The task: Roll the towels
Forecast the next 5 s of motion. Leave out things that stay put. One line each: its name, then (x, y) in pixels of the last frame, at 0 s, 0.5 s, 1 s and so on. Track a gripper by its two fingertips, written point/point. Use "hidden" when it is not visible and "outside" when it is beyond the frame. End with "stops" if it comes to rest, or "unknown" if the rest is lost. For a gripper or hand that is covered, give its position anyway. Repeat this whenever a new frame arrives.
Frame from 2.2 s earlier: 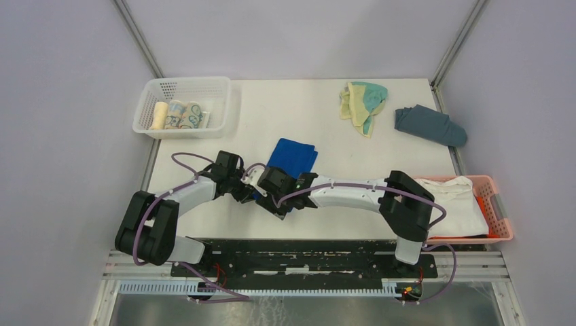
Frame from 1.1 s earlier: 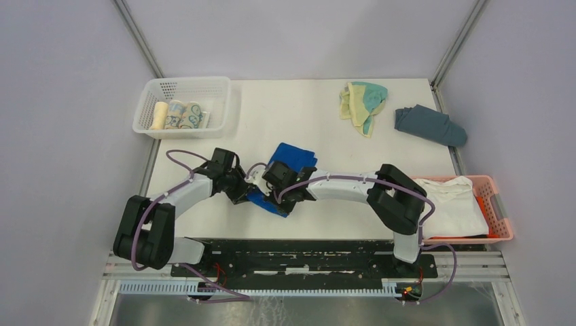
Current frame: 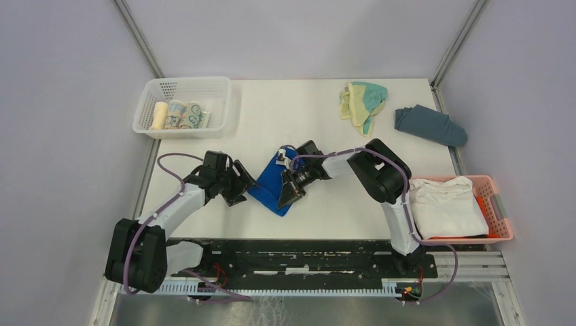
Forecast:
bright blue towel: (276, 182) (277, 180) (281, 175) (284, 172) (283, 174) (279, 183) (280, 184) (280, 184) (282, 178) stops
robot's left gripper: (246, 197)/(259, 185) (252, 193)/(261, 185) (254, 191)/(261, 185) (254, 191)/(261, 185) (252, 190)/(262, 181) (239, 189)/(255, 177) (246, 195)/(260, 183) (253, 191)/(264, 182) (255, 190)/(265, 181) stops
robot's right gripper: (279, 207)/(279, 207) (281, 205)/(281, 205) (279, 199)/(287, 191) (278, 207)/(284, 195) (282, 201)/(283, 199) (278, 204)/(278, 204) (277, 205)/(277, 205) (279, 205)/(280, 205) (287, 197)/(295, 191) (282, 201)/(289, 188) (284, 203)/(290, 191)

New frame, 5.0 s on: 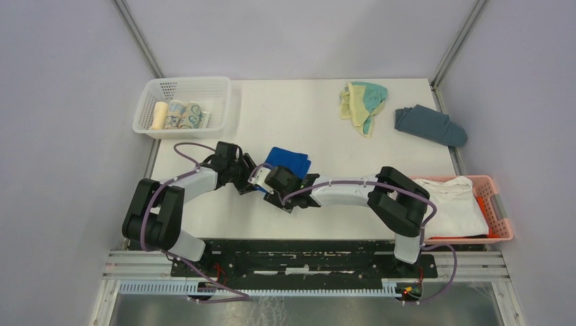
bright blue towel: (284, 175) (278, 182) (275, 186) (275, 186) (276, 183) (275, 190) (279, 183) (278, 182) (268, 191) stops
robot's left gripper: (256, 188)/(266, 179) (248, 190)/(262, 179) (242, 194)/(257, 181) (251, 195)/(263, 183) (255, 191)/(265, 182) (256, 191)/(265, 182) (255, 191)/(265, 181) (250, 190)/(264, 178) (236, 189)/(252, 176) (242, 200)/(257, 187) (249, 193)/(259, 183)
robot's right gripper: (284, 203)/(290, 191) (280, 208)/(281, 205) (276, 207)/(277, 206) (277, 205)/(279, 206) (285, 197)/(294, 193) (277, 202)/(285, 188) (278, 208)/(284, 194) (281, 200)/(284, 195) (273, 207)/(275, 205) (272, 208)/(274, 208) (277, 201)/(285, 196)

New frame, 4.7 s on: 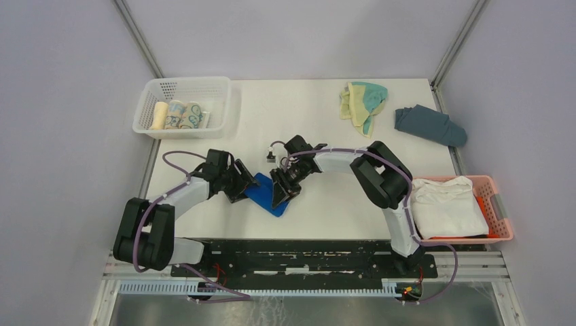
bright blue towel: (268, 195) (268, 195) (267, 196) (264, 196) (261, 193) (258, 188) (260, 183) (260, 172) (241, 134) (217, 97) (210, 110)
robot's left gripper: (247, 195)/(259, 185) (250, 191)/(260, 182) (250, 191)/(260, 182) (247, 191)/(261, 179) (244, 192)/(257, 177) (253, 198)/(263, 184) (259, 191)/(267, 181) (263, 183)/(268, 178) (241, 134)/(248, 130) (212, 99)/(217, 94) (209, 123)/(215, 119)
robot's right gripper: (273, 207)/(278, 206) (276, 198)/(286, 186) (274, 211)/(282, 195) (276, 209)/(279, 203) (268, 207)/(271, 204) (262, 205)/(265, 205) (263, 200)/(265, 200) (264, 196)/(271, 197) (291, 191)/(307, 182) (306, 197)/(323, 186) (311, 198)/(328, 187)

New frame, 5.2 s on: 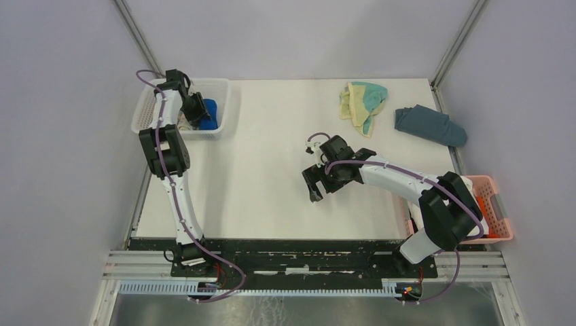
yellow and teal towel: (363, 105) (363, 105) (363, 105) (363, 105) (363, 105) (363, 105) (362, 105) (362, 105) (339, 134) (318, 164) (313, 172)
robot's left gripper: (205, 125)/(211, 121) (195, 127)/(202, 124) (194, 128)/(203, 125) (192, 128)/(206, 124) (186, 123)/(203, 117) (201, 125)/(222, 119) (194, 138)/(220, 133) (199, 159)/(222, 150) (219, 166)/(238, 157) (247, 179)/(262, 171) (283, 188)/(294, 181)
robot's right gripper: (312, 198)/(330, 188) (313, 200)/(331, 189) (313, 200)/(331, 189) (313, 200)/(331, 189) (314, 197)/(331, 186) (324, 161)/(346, 153) (354, 130)/(374, 132) (356, 127)/(365, 129) (335, 151)/(335, 151) (311, 199)/(311, 199) (315, 204)/(315, 204)

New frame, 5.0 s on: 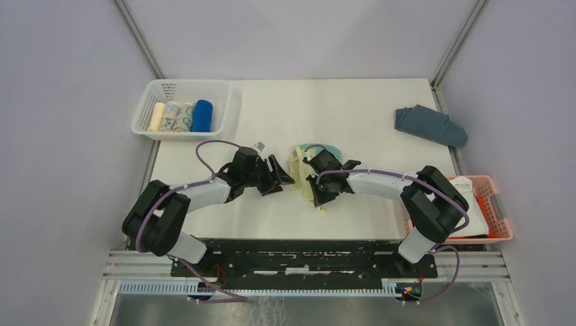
yellow and teal towel: (313, 172) (312, 170) (312, 167) (304, 161) (296, 125) (298, 116) (298, 150) (296, 160) (293, 160) stops
robot's left gripper: (283, 188)/(294, 181) (300, 188)/(306, 184) (308, 191)/(312, 189) (289, 156)/(289, 156) (227, 89)/(227, 89) (228, 103)/(228, 103) (235, 146)/(235, 146) (234, 159)/(234, 159) (234, 159)/(234, 159) (234, 159)/(234, 159) (229, 153)/(229, 153)
robot's right gripper: (316, 204)/(316, 204) (316, 202)/(316, 202) (316, 200)/(316, 200) (330, 189)/(330, 189) (374, 140)/(374, 140) (381, 119)/(381, 119) (362, 126)/(369, 123) (350, 154)/(366, 152) (336, 172)/(344, 171) (338, 170)/(344, 170) (348, 169)/(348, 169)

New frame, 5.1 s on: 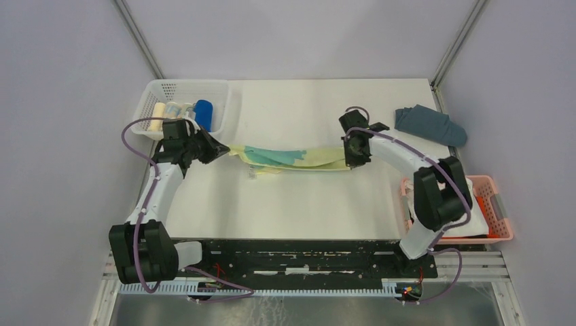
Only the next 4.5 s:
yellow and teal towel: (291, 159) (297, 152) (298, 160) (300, 167) (301, 174) (301, 177) (299, 173) stops
robot's left gripper: (228, 149)/(228, 149) (219, 137)/(219, 137) (219, 154)/(219, 154) (233, 155)/(233, 155) (234, 166)/(234, 166) (236, 193)/(236, 193) (234, 183)/(234, 183) (232, 158)/(232, 158) (231, 160)/(231, 160) (234, 189)/(234, 189)
robot's right gripper: (353, 166)/(353, 166) (382, 154)/(382, 154) (383, 165)/(383, 165) (368, 147)/(368, 147) (373, 161)/(373, 161) (374, 187)/(374, 187) (370, 178)/(370, 178) (366, 154)/(366, 154) (366, 147)/(366, 147) (368, 177)/(368, 177)

